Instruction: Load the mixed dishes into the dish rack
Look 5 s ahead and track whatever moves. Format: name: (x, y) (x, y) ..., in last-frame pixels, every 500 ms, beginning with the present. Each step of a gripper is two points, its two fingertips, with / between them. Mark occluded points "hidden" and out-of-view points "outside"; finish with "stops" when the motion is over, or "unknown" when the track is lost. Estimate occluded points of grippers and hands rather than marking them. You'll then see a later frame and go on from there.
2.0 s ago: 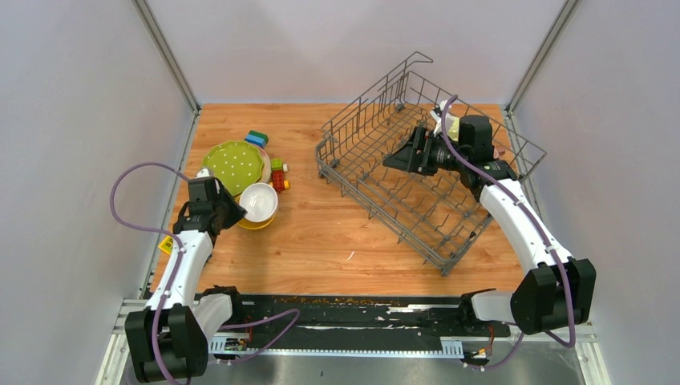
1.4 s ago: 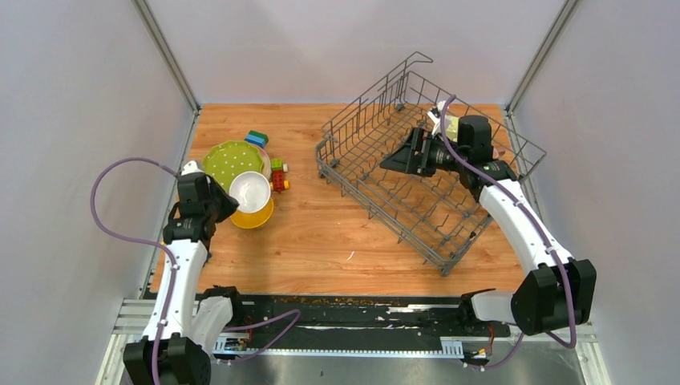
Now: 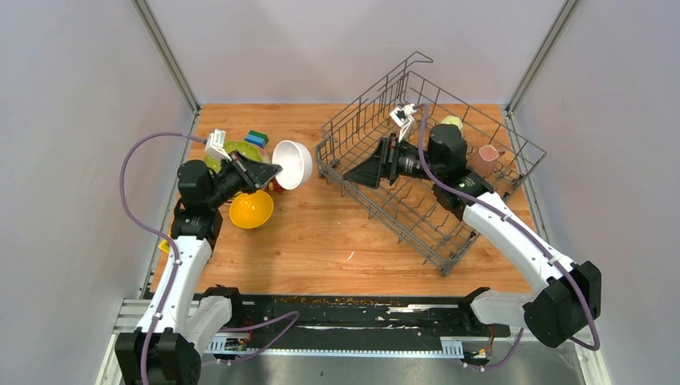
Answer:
white bowl: (292, 165) (303, 164) (305, 164) (308, 165) (309, 166) (310, 167) (310, 168) (321, 158) (366, 130) (397, 115) hidden
robot's left gripper: (280, 166)/(280, 166) (291, 165)/(291, 165) (295, 165)/(295, 165) (298, 167)/(298, 167) (297, 166)/(297, 166) (297, 169)/(298, 168) (297, 173)/(302, 171) (291, 178)/(302, 173) (285, 178)/(299, 172) (284, 181)/(299, 175) (282, 183)/(298, 178)
robot's right gripper: (344, 175)/(355, 168) (322, 173)/(335, 168) (316, 172)/(325, 171) (313, 169)/(320, 167) (313, 168)/(321, 167) (313, 169)/(321, 169) (313, 169)/(323, 169) (318, 165)/(329, 164) (351, 141)/(366, 138) (392, 125)/(411, 121) (395, 124)/(412, 112)

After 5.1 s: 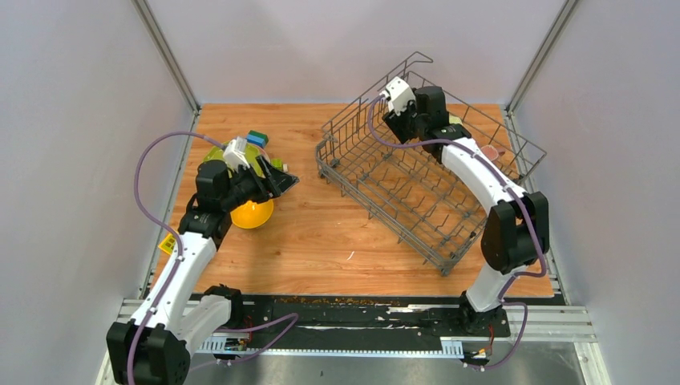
robot's left gripper: (282, 183)/(297, 178) (281, 183)/(297, 178) (279, 185)/(295, 181) (277, 185)/(294, 182) (276, 185)/(293, 182) (276, 186)/(293, 182) (275, 187)/(292, 183) (266, 188)/(288, 182) (246, 196)/(271, 186) (236, 205)/(262, 193) (229, 210)/(256, 196)
robot's right gripper: (398, 127)/(414, 113) (408, 122)/(419, 105) (406, 121)/(413, 104) (407, 122)/(412, 104) (405, 123)/(411, 103) (405, 122)/(412, 101) (405, 119)/(414, 98) (391, 106)/(415, 91) (393, 122)/(418, 109) stops

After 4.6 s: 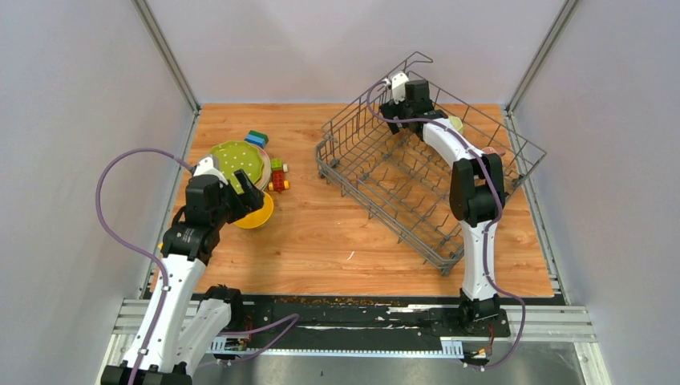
yellow bowl: (252, 210) (252, 210) (252, 210) (252, 210) (255, 208) (262, 205) stops
robot's left gripper: (235, 205)/(261, 193) (228, 210)/(255, 195) (226, 222)/(249, 204) (231, 221)/(252, 203) (239, 223)/(258, 209) (253, 222)/(266, 213) (242, 219)/(260, 207) (244, 217)/(256, 208) (243, 217)/(252, 211) (244, 216)/(249, 213) (245, 214)/(246, 214)
robot's right gripper: (397, 123)/(421, 108) (387, 123)/(412, 108) (358, 120)/(388, 103) (345, 147)/(368, 134) (345, 152)/(366, 140) (343, 154)/(364, 144) (343, 155)/(364, 145) (343, 156)/(364, 147) stops

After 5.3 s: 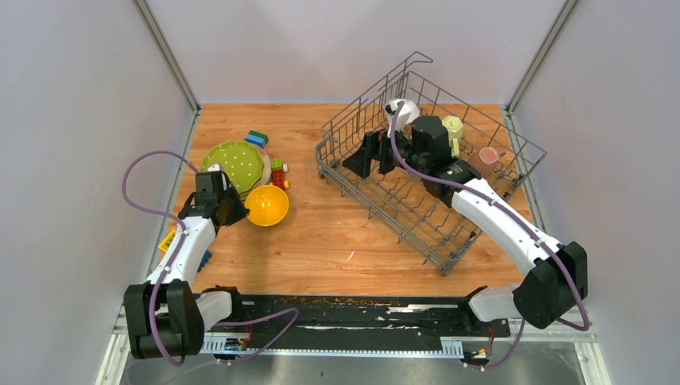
yellow bowl: (267, 205) (270, 204) (277, 201) (277, 200) (278, 197) (284, 187) (293, 169) (296, 162) (303, 162) (307, 163) (308, 165)
robot's left gripper: (247, 212)/(247, 212) (251, 210)/(251, 210) (258, 207)/(258, 207) (258, 205)/(258, 205) (257, 202)/(257, 202) (264, 190)/(264, 190) (273, 170)/(273, 170) (277, 165)/(277, 165) (283, 164)/(283, 164) (292, 167)/(292, 167) (293, 168)/(293, 168)
robot's right gripper: (343, 162)/(365, 154) (343, 164)/(364, 155) (342, 165)/(363, 156) (340, 167)/(359, 159) (338, 168)/(355, 161) (334, 170)/(349, 164) (328, 170)/(342, 171) (322, 168)/(332, 173) (321, 162)/(328, 167) stops

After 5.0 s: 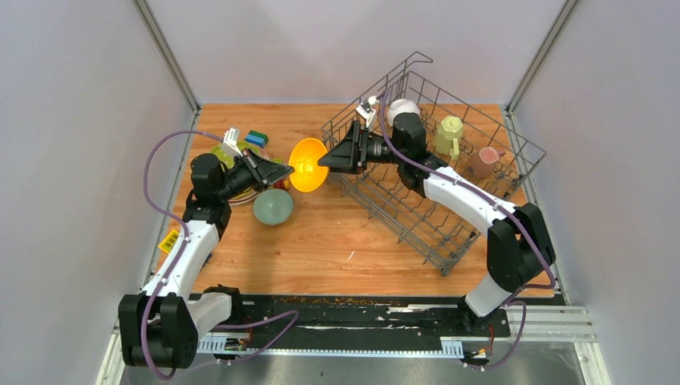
yellow bowl: (308, 165) (308, 164) (307, 166) (308, 167) (310, 167) (327, 146) (371, 125) (395, 120) (390, 121) (387, 124) hidden
robot's left gripper: (293, 168)/(293, 168) (293, 168)/(293, 168) (292, 169)/(292, 169) (291, 173)/(293, 172) (288, 177)/(294, 173) (273, 177)/(287, 168) (264, 191)/(282, 180) (256, 199)/(277, 187) stops
robot's right gripper: (318, 161)/(324, 167) (317, 163)/(322, 167) (316, 164)/(322, 168) (316, 166)/(323, 170) (317, 166)/(325, 169) (332, 152)/(341, 149) (371, 133)/(387, 130) (385, 136)/(404, 128) (387, 138)/(402, 123) (389, 136)/(400, 117) (386, 139)/(393, 120)

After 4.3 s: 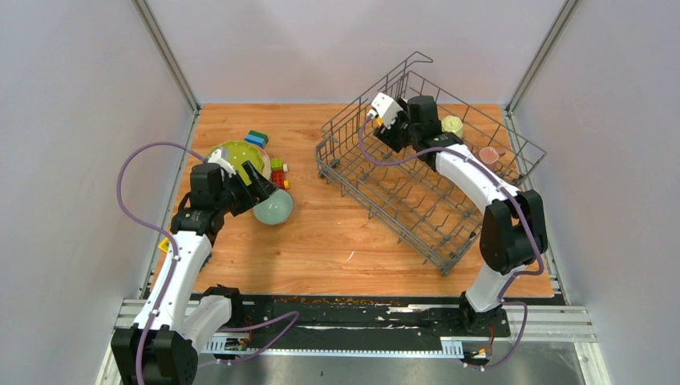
yellow bowl: (387, 124) hidden hidden hidden (374, 138) (373, 138) (374, 138) (377, 137) (381, 133) stops
robot's left gripper: (256, 199)/(276, 187) (257, 199)/(277, 187) (256, 199)/(277, 187) (257, 199)/(277, 188) (257, 199)/(278, 188) (257, 200)/(278, 188) (256, 200)/(276, 189) (250, 206)/(272, 193) stops
robot's right gripper: (389, 136)/(401, 119) (387, 137)/(395, 118) (387, 139)/(393, 120) (387, 139)/(393, 119) (387, 145)/(394, 122) (383, 139)/(393, 118) (371, 134)/(389, 120) (375, 131)/(394, 117) (373, 119)/(394, 106) (404, 84)/(430, 87) (398, 97)/(421, 101)

